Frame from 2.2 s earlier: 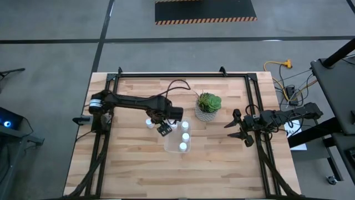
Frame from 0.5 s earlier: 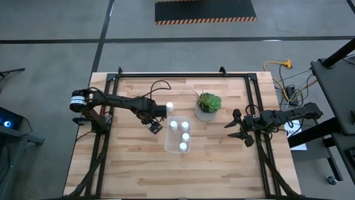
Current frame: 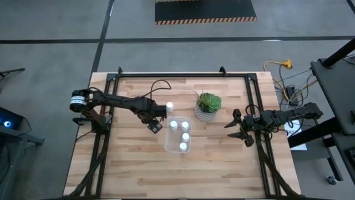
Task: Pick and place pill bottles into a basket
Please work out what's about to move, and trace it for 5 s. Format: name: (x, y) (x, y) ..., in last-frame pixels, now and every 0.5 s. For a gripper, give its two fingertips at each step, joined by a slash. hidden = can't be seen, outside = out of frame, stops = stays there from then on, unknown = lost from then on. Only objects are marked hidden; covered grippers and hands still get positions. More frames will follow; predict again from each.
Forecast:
white pill bottle: (150, 123) (150, 123) (154, 126) (159, 130) (165, 131) (171, 133) hidden hidden hidden hidden hidden
robot's left gripper: (148, 119)/(153, 124) (149, 120)/(152, 123) (152, 122)/(154, 126) (156, 126)/(157, 131) (166, 126)/(166, 132) (169, 128)/(169, 133) (172, 128)/(173, 134) (173, 130)/(173, 135) stops

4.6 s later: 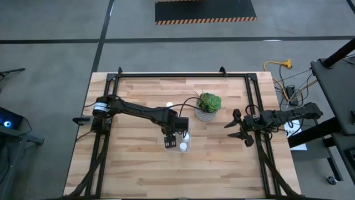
robot's left gripper: (171, 131)/(172, 138) (172, 128)/(174, 136) (172, 116)/(176, 122) (168, 102)/(173, 107) (168, 103)/(173, 107) (168, 100)/(173, 104) (167, 100)/(173, 104) (167, 100)/(172, 105) (171, 105)/(176, 110) (202, 98)/(203, 101) (206, 81)/(198, 80)

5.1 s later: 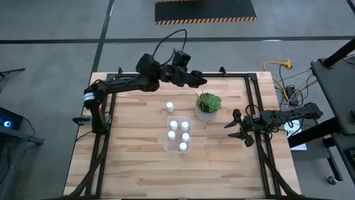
robot's left gripper: (203, 80)/(195, 79) (199, 76)/(189, 73) (192, 71)/(180, 69) (192, 72)/(179, 69) (192, 72)/(179, 69) (194, 72)/(178, 69) (191, 72)/(180, 70) (204, 91)/(197, 90) (201, 110)/(200, 111) (176, 96)/(180, 100) (168, 101)/(172, 106)

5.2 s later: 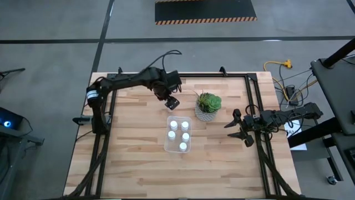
robot's left gripper: (166, 99)/(171, 104) (165, 98)/(171, 105) (165, 101)/(171, 108) (166, 102)/(172, 109) (167, 102)/(173, 108) (168, 103)/(172, 107) (169, 105)/(170, 106) (170, 104)/(170, 105) (168, 103)/(171, 106) (170, 101)/(174, 105) (171, 104)/(175, 108)

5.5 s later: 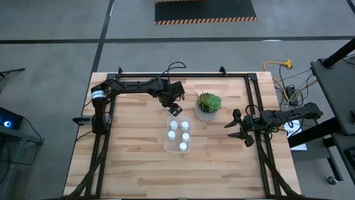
white pill bottle: hidden hidden hidden hidden (176, 120) (175, 133) hidden hidden hidden hidden (167, 148)
robot's left gripper: (170, 105)/(174, 109) (170, 108)/(174, 112) (172, 107)/(175, 111) (173, 107)/(176, 111) (173, 115)/(176, 119) (172, 129)/(174, 134) (170, 137)/(171, 142) (171, 142)/(172, 147) (169, 144)/(170, 150) (169, 141)/(173, 151) (172, 122)/(172, 135)

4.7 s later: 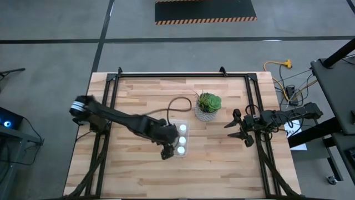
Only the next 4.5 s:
robot's left gripper: (172, 138)/(175, 149) (167, 115)/(165, 129) (146, 100)/(143, 116) (118, 103)/(113, 119) (102, 99)/(98, 113) (124, 113)/(119, 126) (135, 123)/(131, 135) (139, 131)/(134, 141) stops

